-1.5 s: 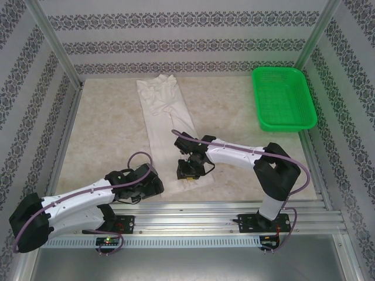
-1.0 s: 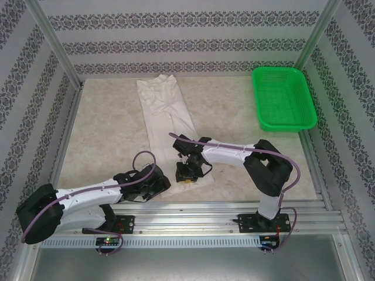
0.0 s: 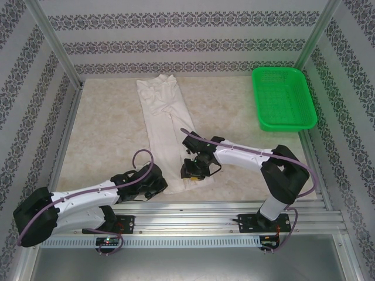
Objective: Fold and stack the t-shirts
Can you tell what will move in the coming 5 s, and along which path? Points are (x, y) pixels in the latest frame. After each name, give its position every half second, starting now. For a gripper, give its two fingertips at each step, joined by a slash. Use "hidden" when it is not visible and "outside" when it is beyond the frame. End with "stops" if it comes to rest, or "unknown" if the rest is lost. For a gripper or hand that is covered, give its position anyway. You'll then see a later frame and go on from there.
white t-shirt with black print: (171, 138) (170, 138) (170, 138) (170, 138) (168, 134) (166, 124) (165, 117) stops
robot's left gripper: (165, 185)/(165, 185) (160, 187)/(160, 187) (160, 187)/(160, 187) (159, 188)/(160, 188) (158, 182)/(158, 182) (151, 154)/(151, 154) (147, 140)/(147, 140) (147, 131)/(147, 131) (146, 127)/(146, 127) (148, 123)/(148, 123) (144, 124)/(150, 117)
robot's right gripper: (185, 178)/(191, 179) (211, 182)/(221, 185) (206, 182)/(214, 185) (203, 184)/(207, 185) (198, 171)/(199, 171) (189, 141)/(189, 141) (181, 121)/(181, 121) (182, 117)/(182, 117) (183, 115)/(183, 115) (183, 115)/(183, 115) (179, 112)/(185, 115)

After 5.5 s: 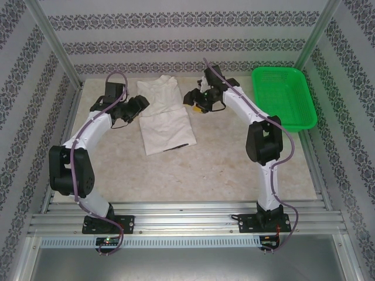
white t-shirt with black print: (165, 116) (165, 116) (165, 116) (165, 116) (165, 116) (164, 117) (164, 128) (163, 127) (161, 127) (161, 130) (163, 138)
robot's left gripper: (138, 113)/(147, 105) (147, 155)/(156, 149) (145, 161)/(153, 154) (146, 155)/(153, 147) (150, 151)/(151, 150) (149, 146)/(149, 146) (142, 157)/(142, 157) (139, 157)/(139, 157) (139, 144)/(139, 144) (140, 137)/(140, 137) (145, 171)/(145, 171)
robot's right gripper: (185, 104)/(193, 109) (194, 141)/(203, 145) (190, 139)/(198, 143) (190, 139)/(198, 143) (190, 140)/(196, 142) (193, 144)/(193, 144) (191, 159)/(191, 159) (186, 151)/(187, 151) (181, 129)/(181, 129) (180, 123)/(180, 123) (193, 158)/(193, 158)

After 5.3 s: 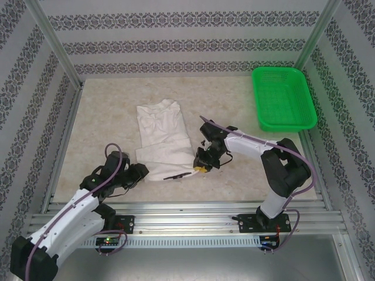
robot's left gripper: (143, 176)/(148, 171) (134, 176)/(144, 167) (135, 158)/(141, 151) (136, 152)/(142, 147) (141, 151)/(142, 150) (148, 139)/(148, 139) (150, 140)/(151, 140) (146, 146)/(147, 146) (143, 148)/(146, 144) (135, 139)/(143, 130) (147, 184)/(157, 177)
robot's right gripper: (195, 169)/(198, 170) (192, 151)/(203, 154) (188, 139)/(197, 142) (187, 139)/(195, 141) (187, 143)/(194, 145) (187, 140)/(190, 141) (189, 139)/(189, 139) (191, 137)/(191, 137) (188, 135)/(189, 135) (194, 134)/(202, 137) (198, 166)/(208, 169)

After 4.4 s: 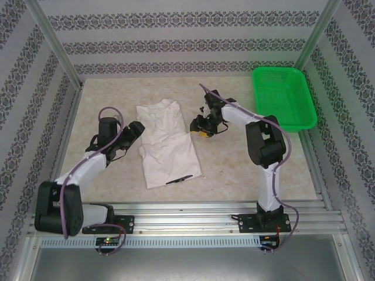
white t-shirt with black print: (166, 145) (166, 145) (166, 145) (166, 145) (167, 145) (166, 142) (164, 136) (161, 130) (161, 127) stops
robot's left gripper: (135, 137)/(143, 128) (147, 180)/(157, 172) (144, 189)/(152, 182) (144, 187)/(152, 181) (145, 187)/(152, 183) (161, 173)/(162, 172) (154, 166)/(154, 166) (142, 152)/(142, 152) (138, 139)/(138, 139) (137, 124)/(138, 124) (140, 118)/(140, 117)
robot's right gripper: (192, 132)/(199, 135) (198, 161)/(208, 164) (196, 169)/(206, 172) (195, 169)/(205, 172) (194, 171)/(199, 173) (194, 171)/(197, 172) (193, 168)/(193, 168) (181, 147)/(181, 147) (175, 119)/(175, 119) (177, 112)/(177, 112) (176, 109)/(177, 109)

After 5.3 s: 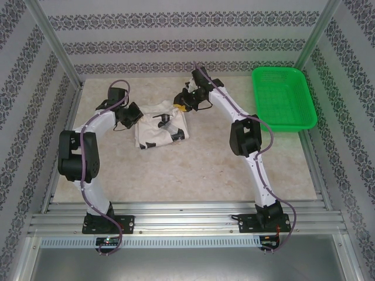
white t-shirt with black print: (161, 125) (161, 125) (161, 125) (162, 123) (163, 122) (163, 121) (163, 121) (156, 120) (137, 116) (124, 112) (113, 108)
robot's left gripper: (141, 116)/(141, 116) (132, 104)/(137, 98) (141, 108)/(146, 105) (154, 127)/(156, 126) (146, 115)/(149, 112) (137, 104)/(145, 98) (160, 102)/(174, 98) (165, 126)/(178, 124) (141, 128)/(153, 127) (119, 116)/(131, 116) (98, 113)/(111, 114)
robot's right gripper: (175, 105)/(178, 108) (176, 97)/(182, 102) (173, 106)/(175, 107) (169, 116)/(170, 116) (174, 106)/(176, 108) (171, 95)/(178, 104) (191, 88)/(206, 94) (203, 118)/(218, 124) (206, 118)/(220, 124) (205, 120)/(220, 126) (205, 122)/(220, 129)

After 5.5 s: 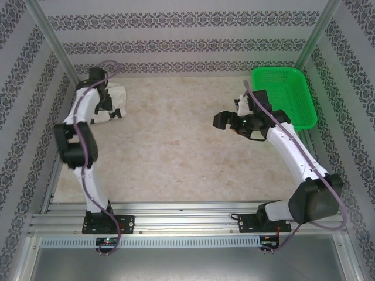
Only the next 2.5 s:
robot's left gripper: (88, 108)/(104, 108) (82, 139)/(103, 130) (92, 151)/(111, 143) (101, 137)/(121, 133) (107, 131)/(127, 129) (107, 132)/(127, 130)
robot's right gripper: (215, 124)/(232, 129) (258, 140)/(277, 147) (252, 133)/(272, 138) (248, 125)/(268, 128) stops

